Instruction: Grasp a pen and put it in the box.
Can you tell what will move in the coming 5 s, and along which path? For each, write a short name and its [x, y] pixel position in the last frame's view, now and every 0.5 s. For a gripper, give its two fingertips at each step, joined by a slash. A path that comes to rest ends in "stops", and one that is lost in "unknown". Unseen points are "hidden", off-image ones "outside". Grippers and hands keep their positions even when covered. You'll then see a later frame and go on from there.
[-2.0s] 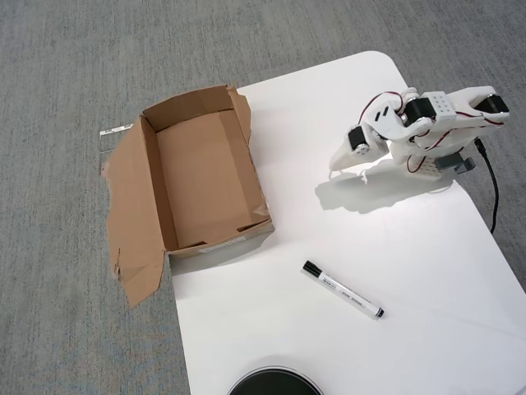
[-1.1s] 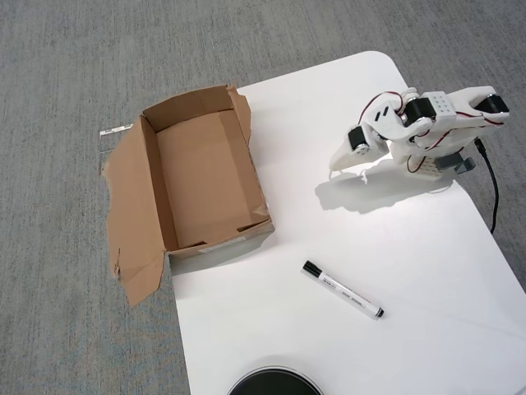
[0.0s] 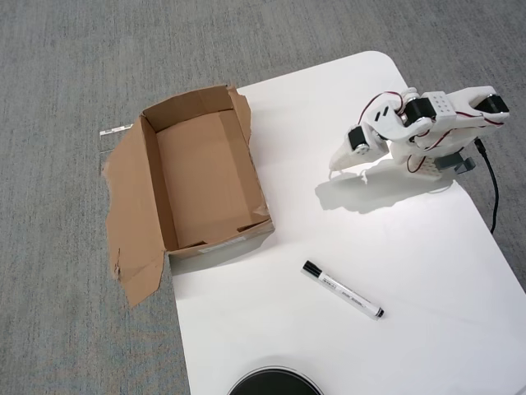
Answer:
gripper: [330, 169]/[330, 169] [330, 169]/[330, 169] [330, 169]/[330, 169] [330, 169]/[330, 169] [326, 162]/[326, 162] [326, 139]/[326, 139] [344, 103]/[344, 103] [344, 104]/[344, 103] [345, 103]/[345, 103] [350, 50]/[350, 50] [310, 45]/[310, 44]

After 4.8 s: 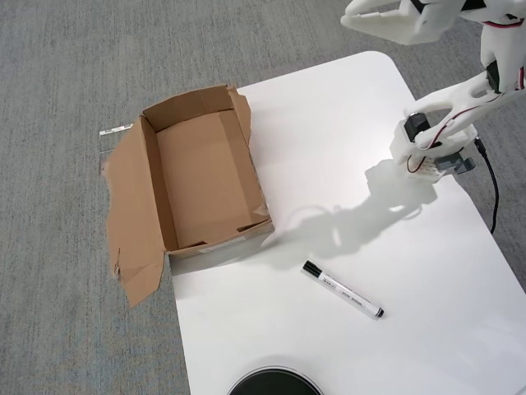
gripper: [328, 29]/[328, 29] [330, 88]/[330, 88] [411, 149]/[411, 149] [404, 184]/[405, 184] [365, 245]/[365, 245] [348, 271]/[348, 271] [347, 273]/[337, 281] [344, 279]/[331, 291] [342, 280]/[329, 293] [344, 274]/[332, 288] [345, 274]/[333, 288]

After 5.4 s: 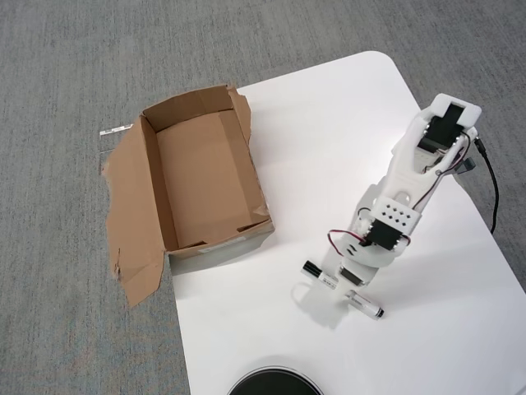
white marker pen with black cap: [344, 289] [343, 291] [343, 291] [345, 287] [344, 288] [348, 281] [353, 275] [337, 267] [317, 252] [290, 223] [261, 191]
gripper: [353, 282]/[342, 297] [354, 298]/[343, 314] [352, 297]/[341, 313] [359, 279]/[349, 295] [360, 278]/[349, 294] [360, 278]/[357, 282] [360, 278]/[358, 281] [344, 271]/[342, 274] [329, 265]/[326, 267] [295, 230]/[291, 230] [263, 202]/[260, 201]

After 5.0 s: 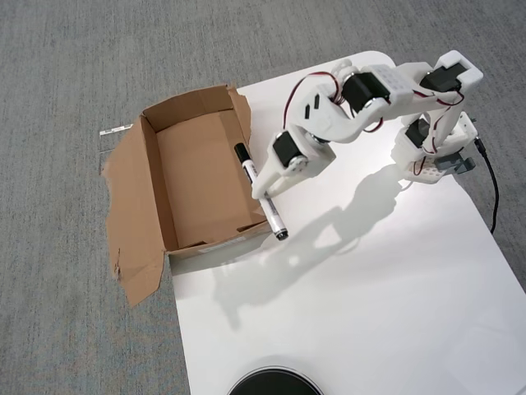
white marker pen with black cap: [261, 191] [241, 173] [222, 155] [214, 153] [224, 173] [228, 179] [226, 181] [211, 192] [184, 194] [181, 195] [177, 195]
gripper: [263, 202]/[260, 201] [231, 167]/[228, 165] [209, 149]/[206, 146] [214, 164]/[210, 163] [226, 182]/[223, 181] [229, 186]/[225, 185] [229, 186]/[226, 185] [228, 186]/[216, 183] [208, 152]/[194, 144] [253, 48]/[248, 22] [380, 26]/outside

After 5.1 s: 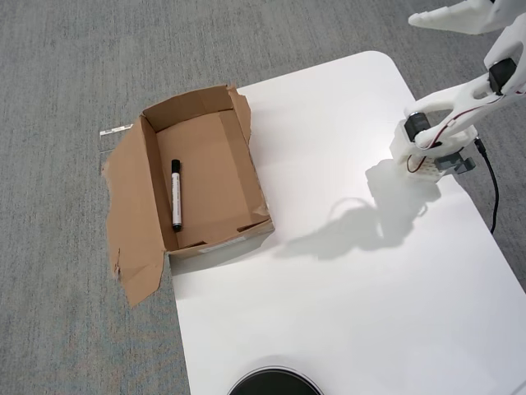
gripper: [390, 26]/outside [392, 67]/[392, 48] [369, 124]/[362, 114] [340, 143]/[332, 135] [338, 164]/[328, 160] [341, 169]/[331, 165] [343, 170]/[342, 169] stops

